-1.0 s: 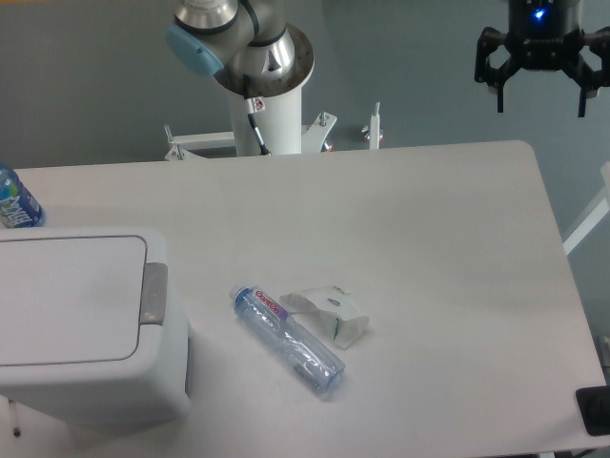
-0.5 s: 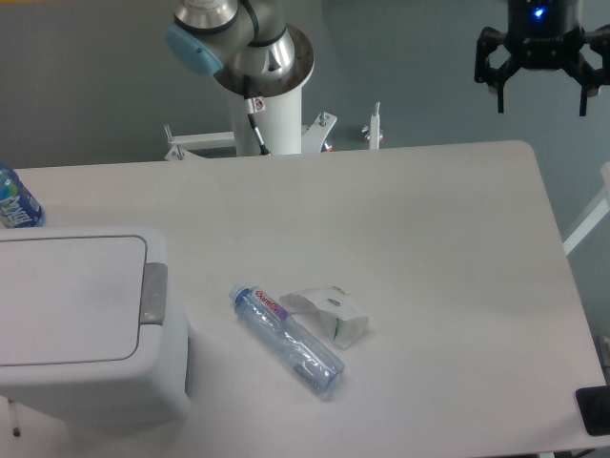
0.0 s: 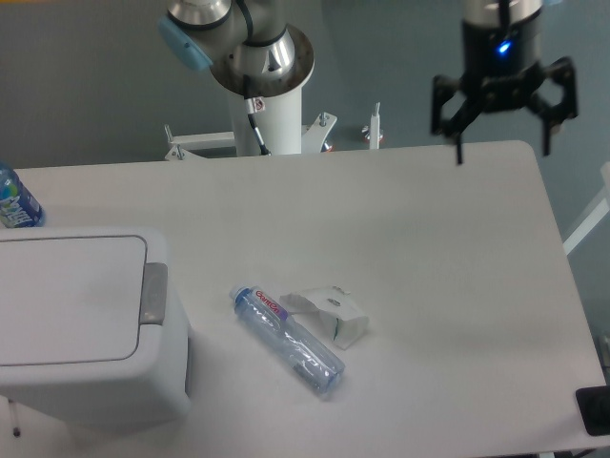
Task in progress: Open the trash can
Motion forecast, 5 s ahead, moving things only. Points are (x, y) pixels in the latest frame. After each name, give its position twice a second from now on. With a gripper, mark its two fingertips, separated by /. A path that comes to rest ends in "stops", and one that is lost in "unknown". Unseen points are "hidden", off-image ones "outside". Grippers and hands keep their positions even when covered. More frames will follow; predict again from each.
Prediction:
gripper: (548, 149)/(469, 158) (428, 212)/(352, 225) (311, 261)/(238, 265) (265, 281)/(193, 283) (257, 282)/(187, 284) (246, 283)/(175, 285) (239, 286)/(167, 286) (235, 288)/(163, 288) (236, 292)/(164, 293) (251, 287)/(172, 287) (412, 222)/(339, 238)

